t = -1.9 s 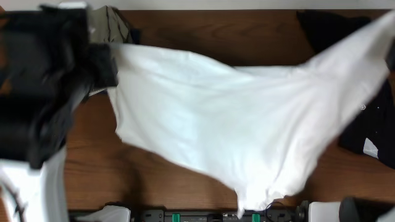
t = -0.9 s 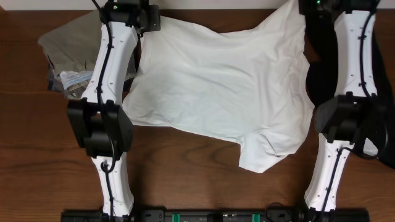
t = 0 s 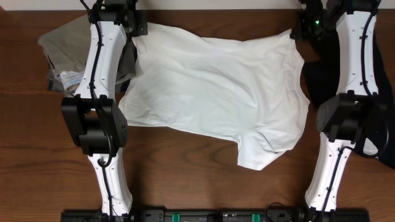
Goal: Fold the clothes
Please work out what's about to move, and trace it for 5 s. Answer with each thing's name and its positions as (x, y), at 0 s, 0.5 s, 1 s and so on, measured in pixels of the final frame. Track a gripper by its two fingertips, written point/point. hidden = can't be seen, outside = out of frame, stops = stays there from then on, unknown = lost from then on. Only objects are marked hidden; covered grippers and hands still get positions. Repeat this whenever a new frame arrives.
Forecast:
white t-shirt: (222, 90) (223, 95) (223, 99) (222, 95) (221, 86) (220, 82) (222, 90) (223, 98) (224, 101) stops
robot's left gripper: (132, 28)/(133, 28) (123, 44)/(124, 44) (126, 62)/(127, 62) (126, 48)/(127, 48) (130, 20)/(130, 20) (126, 12)/(126, 12) (128, 34)/(128, 34) (125, 57)/(126, 57) (127, 68)/(128, 68) (117, 73)/(138, 74) (99, 58)/(133, 58)
robot's right gripper: (292, 39)/(292, 39) (299, 59)/(299, 59) (299, 69)/(299, 69) (300, 53)/(300, 53) (308, 21)/(308, 21) (330, 22)/(330, 22) (328, 38)/(328, 38) (325, 56)/(325, 56) (301, 78)/(301, 78) (296, 83)/(307, 84) (294, 53)/(308, 52)

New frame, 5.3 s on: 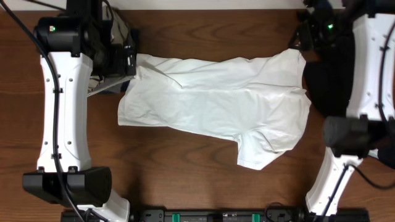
robot's left gripper: (92, 73)/(128, 71) (84, 99)/(121, 91) (113, 119)/(143, 115) (121, 127)/(144, 121) (130, 124)/(133, 123) (128, 119)/(129, 119) (123, 115)/(124, 115) stops
robot's right gripper: (291, 45)/(307, 43) (290, 62)/(311, 61) (255, 96)/(272, 94) (238, 110)/(254, 107) (238, 111)/(253, 108) (243, 138)/(257, 137) (258, 160)/(273, 161) (261, 158)/(275, 162) (269, 154)/(269, 154) (267, 139)/(267, 139) (257, 135)/(275, 137)

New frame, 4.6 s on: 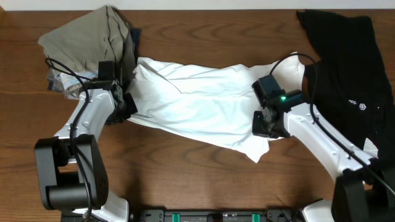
white t-shirt: (220, 102) (221, 103) (221, 103) (222, 103) (222, 103) (222, 103) (222, 103) (224, 98) (228, 104) stops
robot's left gripper: (123, 114)/(123, 114) (122, 114)/(123, 114) (122, 114)/(123, 114) (122, 115)/(123, 114) (122, 115)/(123, 114) (122, 115)/(123, 115) (122, 115)/(123, 114) (117, 111)/(118, 111) (112, 118)/(113, 118) (111, 104)/(111, 103) (127, 83)/(128, 83)
robot's right gripper: (265, 132)/(265, 132) (258, 134)/(275, 136) (263, 138)/(274, 140) (268, 138)/(284, 139) (269, 137)/(280, 140) (268, 138)/(274, 140) (271, 138)/(271, 138) (300, 130)/(300, 130) (326, 137)/(326, 137) (319, 116)/(319, 116) (312, 104)/(312, 104)

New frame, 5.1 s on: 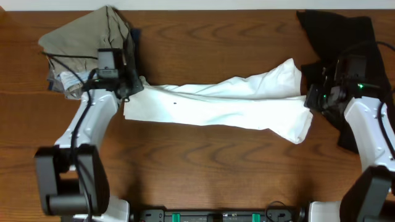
white t-shirt: (228, 104) (228, 104) (228, 104) (228, 104) (228, 104) (229, 104) (220, 103) (211, 102) (217, 101) (230, 101) (236, 102)
robot's left gripper: (132, 82)/(132, 82) (134, 85)/(136, 84) (128, 98)/(148, 94) (118, 98)/(139, 96) (126, 97)/(144, 98) (145, 98)/(146, 98) (134, 89)/(135, 89) (128, 94)/(129, 94) (148, 83)/(149, 83) (191, 83)/(191, 83) (197, 82)/(218, 91)
robot's right gripper: (311, 100)/(311, 100) (302, 90)/(310, 93) (301, 74)/(323, 80) (288, 74)/(310, 76) (286, 74)/(308, 76) (286, 74)/(308, 76) (288, 76)/(290, 76) (261, 90)/(261, 90) (258, 95)/(258, 95) (257, 88)/(257, 88) (285, 54)/(286, 54)

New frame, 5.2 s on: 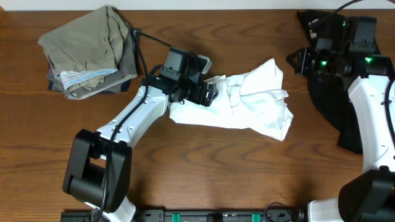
white t-shirt: (236, 102) (236, 102) (236, 102) (236, 102) (243, 103) (251, 103) (244, 101) (226, 97) (209, 94) stops
robot's left gripper: (196, 84)/(217, 93) (169, 96)/(191, 100) (139, 92)/(163, 92) (135, 92)/(159, 93) (134, 93)/(158, 93) (133, 94)/(158, 94) (128, 95)/(153, 96) (127, 95)/(153, 96) (127, 95)/(152, 96) (118, 96)/(143, 95) (119, 96)/(144, 95)
robot's right gripper: (287, 59)/(288, 59) (284, 85)/(301, 89) (282, 98)/(298, 102) (273, 97)/(288, 99) (269, 97)/(272, 97) (285, 98)/(285, 98) (293, 89)/(293, 89) (229, 72)/(229, 72) (190, 94)/(198, 91) (200, 103)/(213, 96) (206, 101)/(217, 96)

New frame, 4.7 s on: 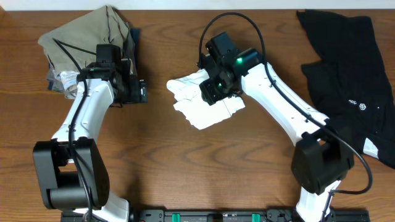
robot's left gripper: (119, 96)/(144, 95) (119, 96)/(144, 95) (119, 94)/(144, 93) (117, 93)/(142, 92) (116, 92)/(142, 91) (116, 92)/(142, 91) (109, 94)/(134, 91) (108, 96)/(133, 92) (141, 94)/(162, 90) (162, 97)/(183, 90) (176, 105)/(196, 96)
robot's right gripper: (203, 98)/(217, 91) (211, 99)/(216, 96) (196, 124)/(197, 123) (187, 127)/(200, 117) (191, 99)/(203, 92) (200, 99)/(205, 96) (189, 125)/(192, 123) (181, 114)/(190, 107) (226, 57)/(250, 49) (233, 58)/(258, 51) (236, 61)/(263, 55)

